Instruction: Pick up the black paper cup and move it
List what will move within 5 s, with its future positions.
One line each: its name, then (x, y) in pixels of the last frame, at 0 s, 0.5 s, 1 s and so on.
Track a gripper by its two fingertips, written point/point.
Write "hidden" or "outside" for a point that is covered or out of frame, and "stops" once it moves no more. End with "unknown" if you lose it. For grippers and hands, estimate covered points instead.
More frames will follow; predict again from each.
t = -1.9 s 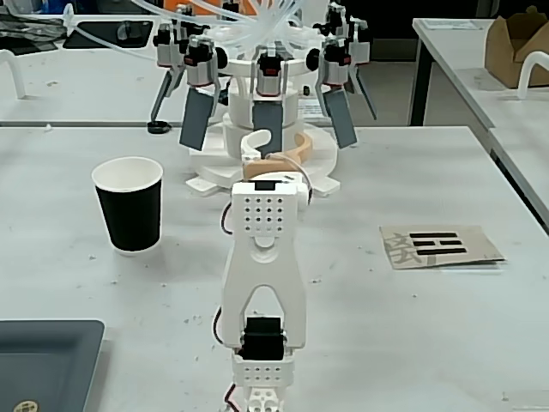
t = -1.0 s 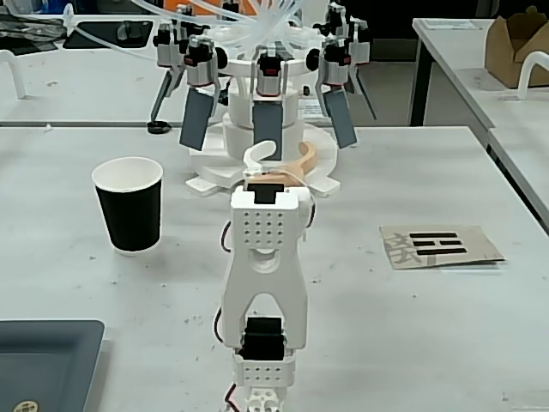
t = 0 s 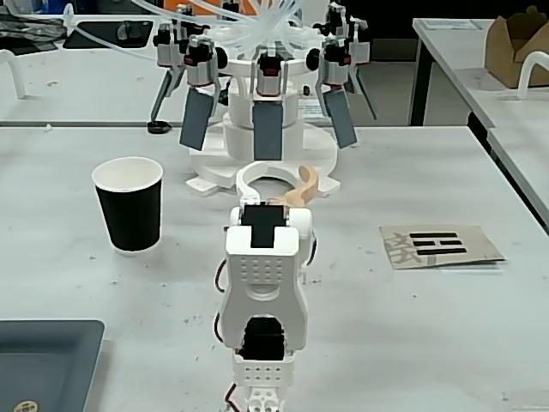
white and tan robot gripper: (265, 165)/(304, 169) (231, 179)/(301, 184) (183, 196)/(285, 193) (132, 226)/(228, 206) (106, 220)/(212, 194) (83, 215)/(195, 183) (72, 209)/(179, 177) (58, 203)/(161, 170) (53, 210)/(154, 177) (75, 194)/(153, 176) (96, 183)/(153, 176)

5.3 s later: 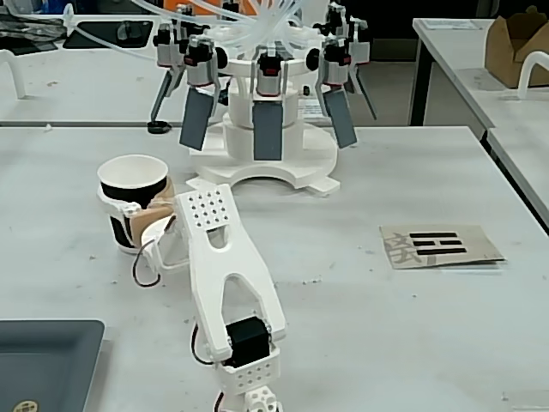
black paper cup: (134, 203) (136, 202) (149, 191) (173, 175) (208, 172) (231, 177) (249, 182) (265, 181) (269, 165) stops
white and tan robot gripper: (108, 179)/(153, 177) (114, 176)/(154, 176) (127, 164)/(167, 164) (152, 148)/(192, 147) (190, 145)/(230, 144) (215, 154)/(256, 152) (235, 159)/(275, 159) (254, 159)/(292, 160) (260, 144)/(296, 145) stops

